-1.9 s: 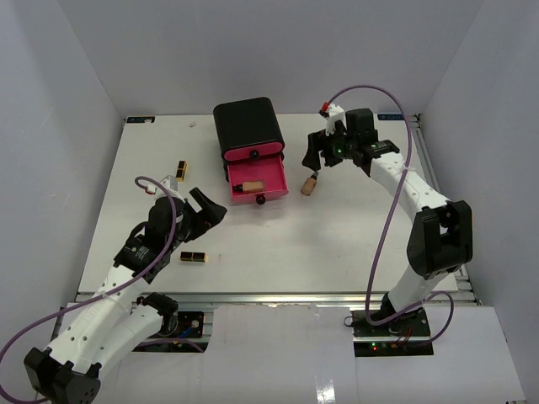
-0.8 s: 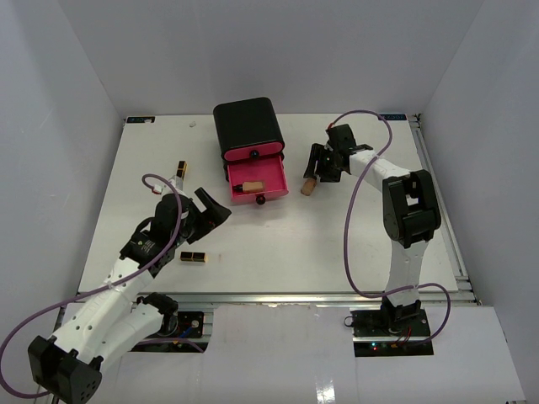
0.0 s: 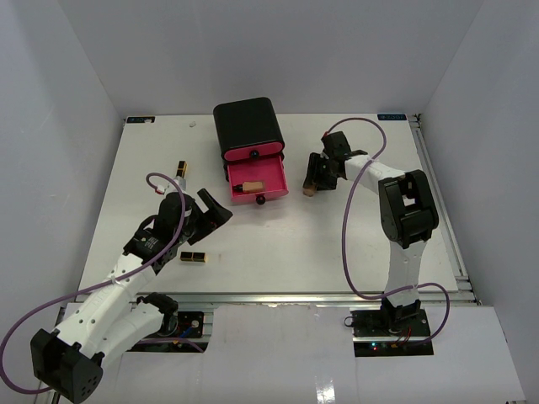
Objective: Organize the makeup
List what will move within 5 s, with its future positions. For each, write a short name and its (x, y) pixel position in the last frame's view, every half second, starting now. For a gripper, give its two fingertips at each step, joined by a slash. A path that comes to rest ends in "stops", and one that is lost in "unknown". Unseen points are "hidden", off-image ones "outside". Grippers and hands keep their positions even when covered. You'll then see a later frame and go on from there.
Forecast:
beige foundation bottle: (311, 183) (315, 183) (308, 154) (253, 160) hidden hidden (264, 182) (264, 182) (264, 182) hidden hidden
pink drawer with black knob: (258, 179) (258, 179) (258, 179) (258, 179) (258, 179) (258, 180) (258, 182) (258, 182) (258, 182) (256, 168) (255, 159)
robot's left gripper: (209, 227)/(230, 213) (210, 227)/(231, 213) (210, 226)/(231, 212) (211, 224)/(231, 211) (207, 225)/(227, 212) (207, 226)/(227, 213) (210, 195)/(233, 183) (207, 140)/(228, 129) (218, 143)/(237, 134) (220, 147)/(238, 138) (221, 148)/(238, 139)
robot's right gripper: (305, 186)/(318, 189) (310, 186)/(320, 187) (311, 166)/(319, 161) (263, 168)/(263, 155) (267, 175)/(266, 163) (268, 180)/(268, 163) (269, 172)/(269, 154) (282, 227)/(281, 226) (263, 221)/(262, 219) (260, 199)/(259, 195) (247, 173)/(247, 169)

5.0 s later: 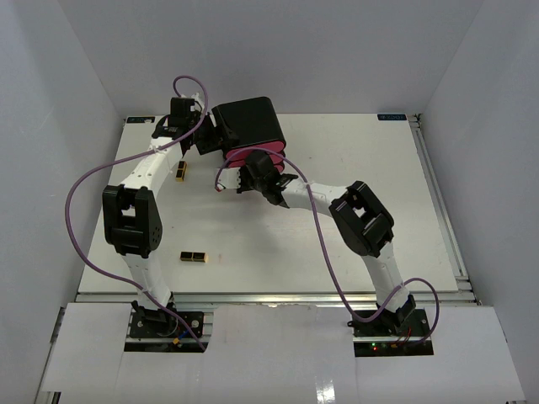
robot's left gripper: (221, 148)/(238, 139) (219, 150)/(238, 139) (191, 130)/(211, 117) (210, 195)/(222, 183) (237, 199)/(251, 189) (247, 184)/(259, 177) (252, 177)/(262, 170) (254, 175)/(262, 170) (255, 181)/(264, 174) stops
robot's right gripper: (247, 172)/(247, 169) (257, 179)/(260, 164) (278, 184)/(282, 168) (279, 168)/(285, 154) (277, 158)/(287, 144) (278, 146)/(288, 133) (279, 141)/(290, 130) (279, 140)/(289, 129) (280, 138)/(291, 129) (283, 137)/(294, 128) (285, 138)/(296, 129)

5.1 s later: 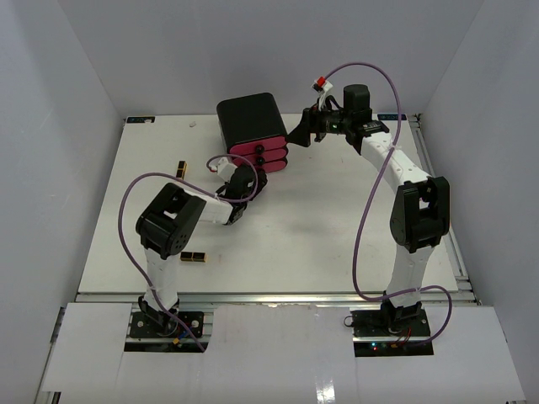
pink drawer with black knob: (259, 166) (259, 166) (260, 164) (260, 166) (260, 166) (260, 166) (260, 165) (259, 165) (260, 166) (263, 175) (264, 180)
robot's left gripper: (255, 183)/(264, 174) (254, 176)/(262, 167) (257, 172)/(260, 168) (257, 194)/(261, 190) (228, 192)/(248, 182) (202, 207)/(223, 196) (201, 215)/(220, 201) (199, 215)/(218, 200) (200, 215)/(220, 199) (197, 214)/(216, 198) (197, 211)/(219, 196)
robot's right gripper: (285, 138)/(296, 129) (285, 142)/(296, 133) (287, 144)/(297, 135) (290, 151)/(301, 142) (284, 180)/(295, 180) (265, 184)/(276, 192) (256, 168)/(264, 176) (258, 168)/(264, 175) (260, 166)/(264, 170) (266, 179)/(269, 183) (264, 185)/(274, 193)

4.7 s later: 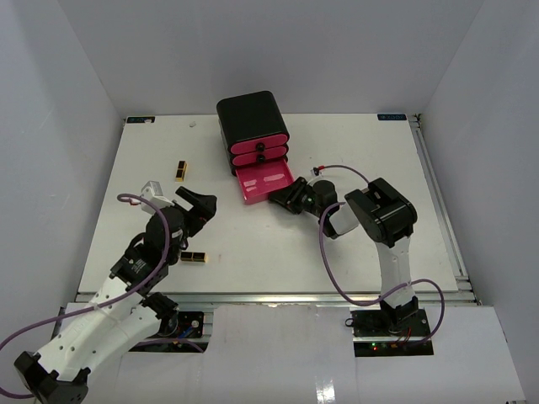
black and gold lipstick: (193, 257) (193, 257) (193, 257) (193, 257) (193, 257) (193, 257) (193, 257) (226, 205) (257, 178) (265, 175) (265, 176)
robot's left gripper: (195, 213)/(214, 197) (195, 203)/(218, 187) (183, 198)/(204, 182) (167, 209)/(188, 190) (139, 223)/(155, 200) (134, 226)/(150, 204) (134, 230)/(148, 208) (160, 224)/(175, 207) (180, 210)/(201, 196) (178, 193)/(199, 184) (172, 170)/(190, 164)
robot's right gripper: (271, 193)/(275, 197) (267, 194)/(277, 202) (258, 205)/(266, 194) (242, 268)/(230, 245) (211, 275)/(209, 249) (205, 269)/(206, 246) (200, 259)/(200, 252) (231, 211)/(231, 204) (272, 173)/(272, 166) (272, 177)/(270, 160) (292, 162)/(297, 136)

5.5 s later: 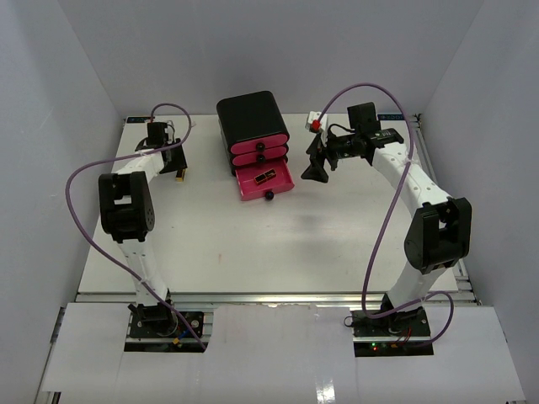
black and gold lipstick: (181, 171) (185, 172) (240, 174) hidden hidden hidden hidden (274, 182) (274, 182) hidden hidden
robot's left gripper: (172, 169)/(185, 167) (183, 172)/(189, 171) (233, 176)/(240, 177) (256, 179)/(262, 182) (267, 171)/(272, 175) (270, 175)/(275, 179) (267, 174)/(278, 182) (271, 155)/(283, 162) (220, 131)/(234, 129) (224, 134)/(240, 130) (225, 135)/(240, 131)
robot's right gripper: (300, 177)/(305, 153) (300, 178)/(305, 155) (300, 184)/(306, 161) (302, 188)/(308, 165) (306, 192)/(313, 169) (313, 190)/(320, 167) (313, 190)/(320, 167) (315, 202)/(313, 175) (288, 207)/(286, 203) (275, 202)/(274, 199) (272, 183)/(272, 171)

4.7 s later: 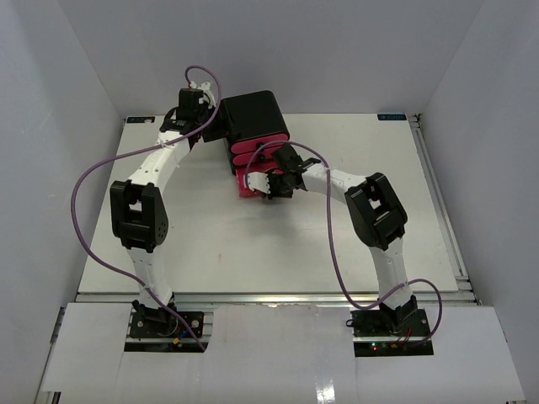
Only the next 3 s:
pink drawer with black knob: (263, 176) (260, 165) stops
robot's left gripper: (225, 135)/(240, 131) (225, 135)/(240, 131) (218, 135)/(237, 129) (191, 106)/(217, 99) (177, 186)/(203, 187) (179, 201)/(203, 201) (180, 204)/(205, 204)
robot's right gripper: (275, 196)/(274, 192) (270, 180)/(272, 165) (276, 193)/(280, 168) (331, 163)/(348, 142) (355, 200)/(379, 186) (366, 204)/(394, 194) (370, 205)/(399, 196)

